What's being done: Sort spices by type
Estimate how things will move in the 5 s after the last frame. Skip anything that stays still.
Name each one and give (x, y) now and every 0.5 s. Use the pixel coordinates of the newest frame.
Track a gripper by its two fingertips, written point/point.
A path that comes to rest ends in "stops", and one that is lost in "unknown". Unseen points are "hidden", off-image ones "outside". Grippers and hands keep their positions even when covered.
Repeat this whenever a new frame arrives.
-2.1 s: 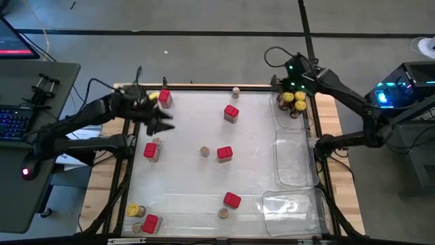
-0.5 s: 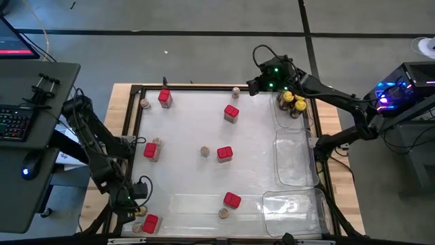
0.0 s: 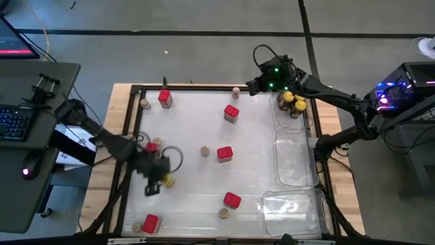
yellow-capped spice bottle: (165, 180) (186, 135) (205, 136) (224, 137) (235, 137) (235, 137) (235, 137) (234, 138) (233, 138) (223, 141) (217, 143)
robot's left gripper: (162, 179)/(162, 179) (183, 134)/(183, 134) (207, 129)/(207, 129) (227, 122)/(227, 122) (207, 113)/(207, 113) (214, 121)/(214, 121) (223, 127)/(223, 127) (229, 129)/(229, 129) (229, 130)/(229, 130) (219, 133)/(219, 133) (213, 118)/(213, 118)
robot's right gripper: (245, 84)/(245, 84) (244, 85)/(244, 85) (235, 93)/(235, 93) (230, 98)/(230, 98) (234, 100)/(234, 100) (251, 133)/(251, 133) (247, 150)/(247, 150) (244, 148)/(244, 148) (241, 143)/(241, 143) (232, 139)/(232, 139) (232, 131)/(232, 131)

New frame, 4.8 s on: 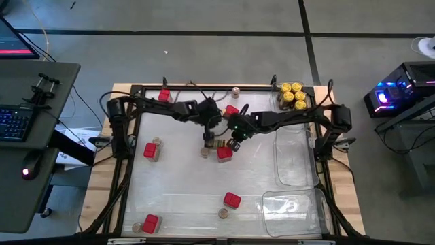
yellow-capped spice bottle: (217, 144) (217, 143) (217, 143) (217, 143) (217, 143) (217, 143) (217, 141) (216, 132) (214, 122) (212, 111) (210, 101)
robot's left gripper: (218, 125)/(218, 125) (208, 125)/(208, 125) (208, 139)/(208, 139) (209, 133)/(209, 136) (210, 131)/(209, 142) (211, 137)/(209, 148) (211, 138)/(211, 145) (211, 134)/(209, 141) (207, 104)/(208, 111) (204, 100)/(205, 108) (203, 97)/(205, 106)
robot's right gripper: (232, 136)/(232, 136) (230, 132)/(230, 132) (223, 137)/(228, 132) (223, 136)/(228, 131) (223, 136)/(228, 131) (223, 135)/(229, 130) (223, 135)/(229, 130) (223, 132)/(229, 127) (225, 103)/(230, 104) (219, 99)/(223, 100) (220, 97)/(224, 97)

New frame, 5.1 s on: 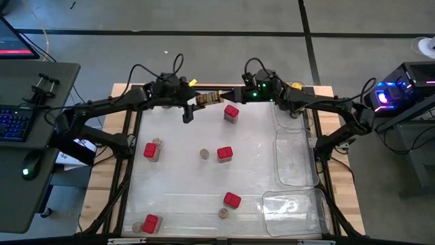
yellow-capped spice bottle: (210, 98) (212, 102) (212, 103) (213, 100) (214, 104) (215, 107) (215, 107) (220, 102) (265, 106) (291, 104) (290, 108)
robot's left gripper: (203, 97)/(204, 105) (206, 99)/(207, 108) (206, 99)/(207, 108) (206, 97)/(207, 106) (207, 99)/(208, 108) (209, 104)/(210, 113) (210, 105)/(211, 114) (202, 100)/(203, 115) (189, 79)/(193, 93) (192, 80)/(194, 93) (190, 88)/(193, 99)
robot's right gripper: (220, 96)/(224, 96) (218, 101)/(221, 102) (218, 106)/(220, 107) (217, 107)/(219, 109) (216, 108)/(220, 110) (216, 110)/(219, 111) (216, 109)/(219, 110) (221, 104)/(224, 105) (261, 109)/(268, 108) (286, 108)/(295, 107) (285, 112)/(294, 111)

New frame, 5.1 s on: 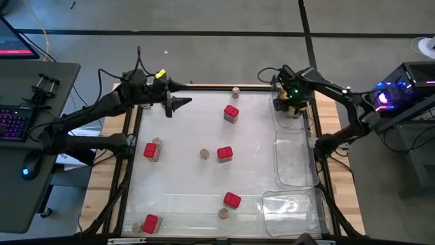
red-lidded spice tin: (231, 114) (231, 114) (231, 114) (231, 114) (231, 114) (231, 114) (231, 114) (232, 113) (233, 111) (255, 121) (288, 140)
robot's left gripper: (189, 88)/(192, 99) (188, 87)/(191, 98) (188, 87)/(191, 99) (188, 87)/(191, 99) (185, 87)/(188, 99) (175, 92)/(178, 103) (175, 92)/(178, 103) (175, 92)/(179, 103) (175, 92)/(179, 103) (178, 94)/(182, 104) (194, 92)/(196, 102)
robot's right gripper: (285, 112)/(294, 110) (283, 110)/(294, 108) (286, 112)/(297, 111) (287, 109)/(298, 108) (268, 80)/(276, 81) (232, 99)/(239, 97) (226, 110)/(234, 104) (227, 116)/(234, 109) (230, 116)/(235, 111) (252, 117)/(259, 113) (286, 143)/(296, 143)

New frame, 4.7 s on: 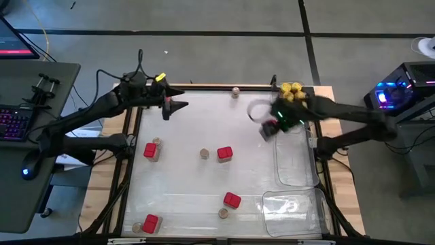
red-lidded spice tin: (269, 129) (301, 146) (304, 150) (302, 146) (298, 146) (296, 146) (298, 145) (300, 145) stops
robot's left gripper: (185, 93)/(188, 103) (196, 92)/(197, 102) (195, 92)/(197, 102) (195, 92)/(197, 102) (195, 92)/(197, 102) (196, 94)/(197, 104) (196, 95)/(197, 105) (196, 95)/(197, 105) (196, 95)/(197, 105) (192, 93)/(194, 102) (165, 85)/(176, 90)
robot's right gripper: (267, 132)/(275, 129) (296, 145)/(307, 144) (298, 148)/(308, 149) (299, 144)/(309, 144) (294, 145)/(309, 146) (288, 142)/(299, 141) (291, 146)/(291, 146) (293, 142)/(293, 142) (296, 141)/(296, 141) (285, 130)/(285, 130) (257, 100)/(257, 100)

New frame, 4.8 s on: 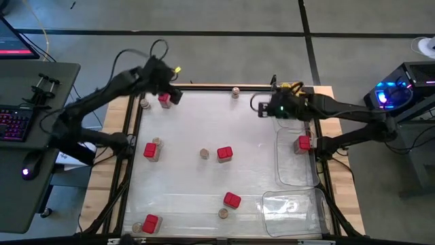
red-lidded spice tin: (165, 99) (166, 99) (166, 99) (199, 114) (225, 131) (229, 135) stops
robot's left gripper: (172, 87)/(181, 93) (161, 86)/(171, 90) (164, 94)/(164, 94) (196, 110)/(196, 110) (231, 129)/(231, 129) (208, 86)/(208, 86) (168, 79)/(168, 79) (166, 87)/(166, 87) stops
robot's right gripper: (265, 107)/(265, 107) (253, 102)/(253, 102) (251, 104)/(251, 104) (252, 103)/(252, 103) (250, 100)/(250, 100) (235, 109)/(235, 109) (225, 128)/(226, 121) (230, 137)/(229, 128) (224, 134)/(224, 125) (227, 138)/(226, 126) (228, 140)/(227, 125)

